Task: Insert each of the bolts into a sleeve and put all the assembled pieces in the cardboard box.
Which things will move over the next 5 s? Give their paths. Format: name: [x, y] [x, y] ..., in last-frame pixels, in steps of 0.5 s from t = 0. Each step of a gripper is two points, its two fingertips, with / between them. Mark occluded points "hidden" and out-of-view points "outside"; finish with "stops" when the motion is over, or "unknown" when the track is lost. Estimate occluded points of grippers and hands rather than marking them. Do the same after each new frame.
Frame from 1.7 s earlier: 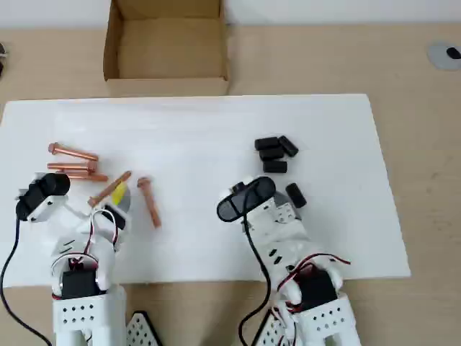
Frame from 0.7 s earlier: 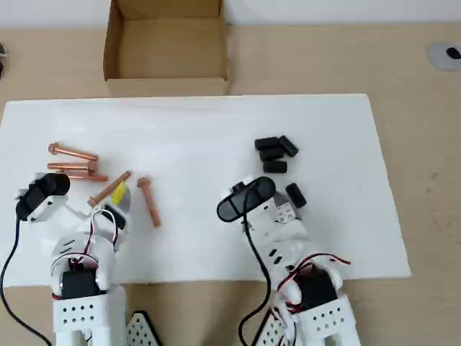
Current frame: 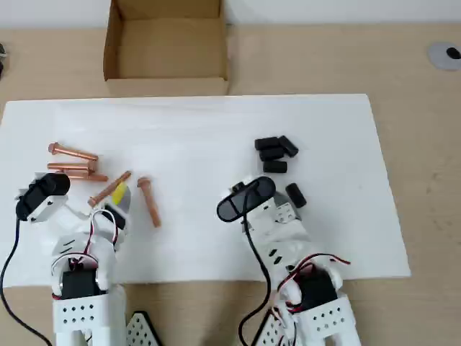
left gripper: [119, 183]/[125, 184] [116, 183]/[122, 183] [113, 182]/[119, 183] [109, 177]/[121, 175] [104, 170]/[126, 163] [103, 172]/[132, 156] [111, 196]/[140, 165] [125, 183]/[152, 151] [128, 185]/[155, 153] [124, 185]/[150, 152] [124, 186]/[150, 153]
right gripper: [245, 190]/[252, 186] [249, 191]/[265, 182] [254, 191]/[277, 179] [266, 190]/[293, 173] [281, 188]/[311, 166] [293, 191]/[323, 164] [294, 211]/[321, 174] [298, 223]/[313, 178] [289, 222]/[308, 181] [281, 210]/[307, 180] [285, 208]/[312, 181]

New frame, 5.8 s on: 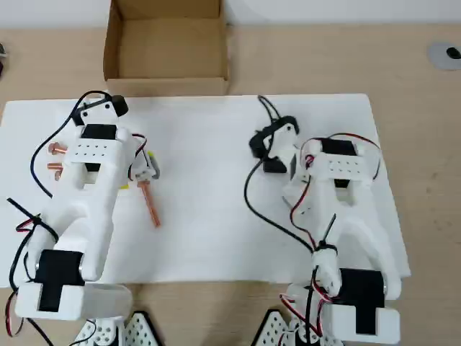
left gripper: [124, 187]/[150, 154] [123, 187]/[149, 154] [123, 187]/[149, 154] [123, 187]/[149, 154] [123, 189]/[149, 155] [118, 189]/[144, 154] [116, 190]/[140, 156] [116, 191]/[139, 158] [117, 192]/[139, 160] [121, 192]/[144, 159] [124, 193]/[149, 158]
right gripper: [290, 203]/[319, 183] [288, 202]/[316, 182] [286, 205]/[313, 185] [287, 202]/[313, 185] [288, 201]/[313, 185] [288, 203]/[311, 186] [288, 203]/[309, 187] [289, 201]/[306, 190] [290, 200]/[304, 191] [292, 195]/[307, 186] [294, 191]/[309, 181]

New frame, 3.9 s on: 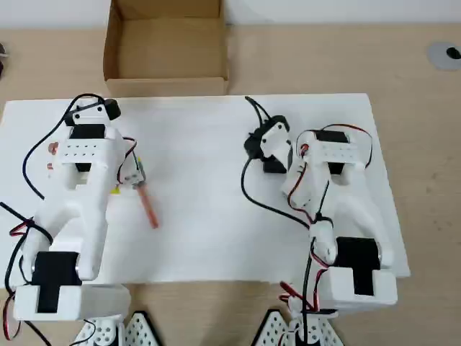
left gripper: [116, 192]/[138, 160] [120, 192]/[143, 159] [124, 193]/[148, 158] [139, 192]/[165, 161] [130, 196]/[154, 161] [127, 200]/[150, 163] [131, 201]/[154, 165] [130, 195]/[153, 160] stops
right gripper: [290, 200]/[304, 192] [292, 196]/[306, 187] [294, 192]/[308, 182] stops

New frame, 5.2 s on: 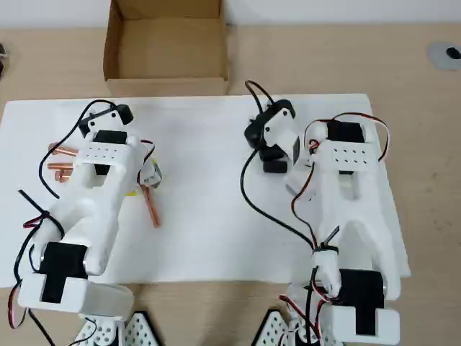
copper bolt: [149, 203] [144, 186] [140, 170] [133, 157] [117, 158] [107, 152] [120, 150] [137, 149] [154, 149] [166, 150] [175, 152]
black sleeve: hidden hidden hidden hidden [252, 132] hidden hidden hidden [200, 172] [201, 174] [202, 178]
left gripper: [133, 193]/[153, 160] [132, 179]/[148, 156] [130, 164]/[142, 151] [126, 152]/[135, 148] [110, 154]/[120, 151] [92, 151]/[105, 147] [103, 148]/[115, 145] [120, 146]/[132, 142] [138, 144]/[149, 140] [150, 143]/[161, 139] [161, 143]/[172, 139]
right gripper: [295, 189]/[310, 180] [297, 184]/[311, 175] [298, 180]/[313, 170] [292, 171]/[307, 162] [251, 145]/[269, 137] [217, 168]/[233, 158] [206, 175]/[221, 165] [200, 176]/[215, 165] [194, 176]/[209, 165] [193, 179]/[209, 167] [194, 182]/[209, 170]

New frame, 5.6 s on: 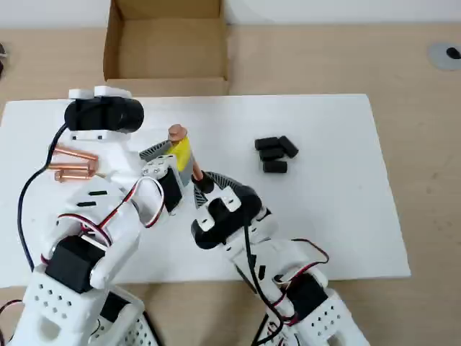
copper bolt: [187, 154] [195, 169] [206, 182] [208, 168] [208, 132] [208, 110] hidden hidden hidden hidden hidden
black sleeve: [204, 182] [205, 183] [207, 183] [208, 168] [209, 131] [210, 109] hidden hidden hidden hidden hidden
left gripper: [174, 142]/[185, 138] [181, 162]/[191, 160] [184, 191]/[196, 191] [168, 191]/[182, 192] [144, 170]/[154, 170] [133, 165]/[139, 164] [137, 177]/[144, 177] [139, 180]/[145, 180] stops
right gripper: [195, 185]/[210, 174] [196, 186]/[211, 174] [198, 185]/[214, 173] [199, 171]/[215, 158] [200, 134]/[216, 123] [192, 91]/[208, 81] [176, 47]/[192, 40] [176, 33]/[191, 26] [186, 35]/[200, 28] [184, 34]/[211, 23] [185, 34]/[222, 17]

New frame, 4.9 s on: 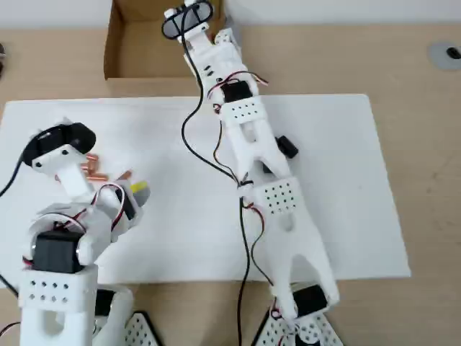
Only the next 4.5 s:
left gripper: [140, 182]/[146, 182] [132, 176]/[139, 176] [103, 159]/[109, 158] [104, 162]/[111, 161] [104, 162]/[111, 161] [89, 160]/[97, 158] [67, 167]/[78, 157] [58, 170]/[68, 154] stops
right gripper: [183, 34]/[219, 18] [203, 34]/[240, 16] [251, 55]/[289, 35] [267, 123]/[302, 101] [276, 181]/[313, 161] [270, 175]/[306, 149] [271, 162]/[309, 135] [270, 147]/[307, 115] [274, 162]/[302, 125] [279, 177]/[296, 136]

